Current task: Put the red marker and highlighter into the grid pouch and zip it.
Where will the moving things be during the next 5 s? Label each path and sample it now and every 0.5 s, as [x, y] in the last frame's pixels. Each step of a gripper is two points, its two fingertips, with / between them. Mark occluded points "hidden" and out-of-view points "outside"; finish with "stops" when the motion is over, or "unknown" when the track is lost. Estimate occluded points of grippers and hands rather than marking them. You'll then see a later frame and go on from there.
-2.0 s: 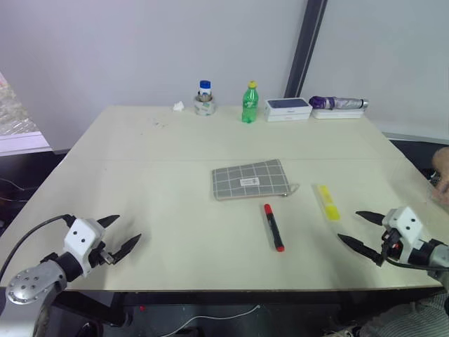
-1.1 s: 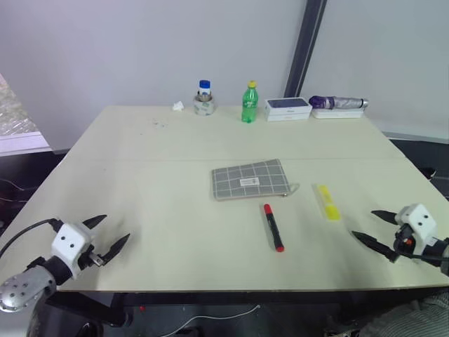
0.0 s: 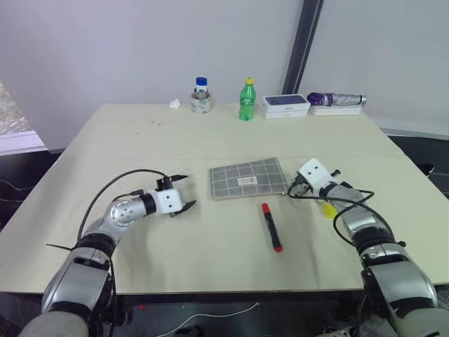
grey grid pouch: [248, 179] [249, 180] [246, 181] [243, 181] [236, 174] [231, 169] [237, 165] [234, 175] [240, 178] [235, 179] [227, 176]
red and black marker: [272, 227] [274, 227] [273, 227] [272, 227] [269, 227] [269, 227] [269, 227] [267, 227] [260, 227] stops
left gripper: [188, 176]/[196, 201] [206, 172]/[211, 197] [216, 180]/[218, 196] [225, 191]/[225, 196] [215, 186]/[216, 190] [207, 176]/[209, 180] [213, 171]/[215, 175] [211, 176]/[213, 180] [220, 188]/[221, 192] [214, 186]/[216, 190] [207, 183]/[209, 187]
right gripper: [291, 185]/[289, 187] [280, 185]/[279, 188] [277, 187]/[275, 189] [276, 187]/[274, 190] [293, 161]/[277, 176] [289, 170]/[266, 182] [273, 177]/[252, 185] [248, 183]/[246, 186] [217, 191]/[215, 194] [246, 188]/[236, 195] [287, 183]/[265, 194]

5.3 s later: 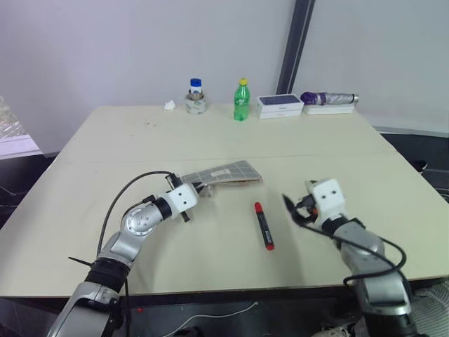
grey grid pouch: [223, 175] [225, 172] [228, 171] [228, 173] [230, 175] [233, 181] [236, 185] [235, 185] [235, 185] [224, 185] [222, 185]
yellow highlighter: [321, 199] [324, 199] [313, 196] [286, 197] [267, 198] [261, 199] [257, 199] hidden hidden hidden hidden
left gripper: [203, 182]/[205, 185] [205, 180]/[208, 184] [207, 177]/[209, 182] [208, 180]/[210, 184] [210, 184]/[212, 187] [213, 190]/[215, 194] [216, 192]/[217, 196] [214, 188]/[215, 192] [213, 184]/[213, 189] [201, 190]/[203, 195] [200, 192]/[201, 197]
right gripper: [311, 180]/[283, 194] [327, 188]/[309, 196] [312, 196]/[305, 200] [290, 198]/[282, 204] [274, 197]/[265, 206] [271, 198]/[263, 206] [265, 194]/[258, 206] [256, 184]/[248, 206] [247, 174]/[239, 206] [265, 206]/[246, 229] [268, 220]/[260, 228]

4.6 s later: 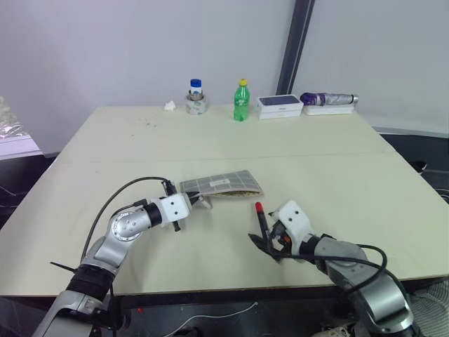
grey grid pouch: [221, 185] [222, 185] [227, 186] [235, 190] [236, 191] [237, 189] [238, 187] [250, 192] [245, 190] [231, 189] [233, 191]
red and black marker: [265, 227] [265, 223] [261, 214] [247, 199] [234, 194] [237, 190] hidden hidden hidden hidden hidden
left gripper: [199, 192]/[201, 197] [200, 192]/[201, 197] [205, 193]/[206, 197] [214, 197]/[215, 202] [215, 196]/[216, 201] [215, 190]/[217, 195] [217, 191]/[217, 195] [227, 190]/[228, 195] [223, 191]/[224, 196] [202, 198]/[204, 204] [172, 202]/[184, 218]
right gripper: [269, 213]/[248, 234] [267, 222]/[263, 227] [267, 213]/[262, 220] [249, 197]/[247, 201] [230, 195]/[227, 199] [231, 185]/[236, 216] [237, 210]/[227, 241] [232, 202]/[217, 218] [229, 196]/[226, 199] [273, 202]/[269, 207] [297, 199]/[287, 214]

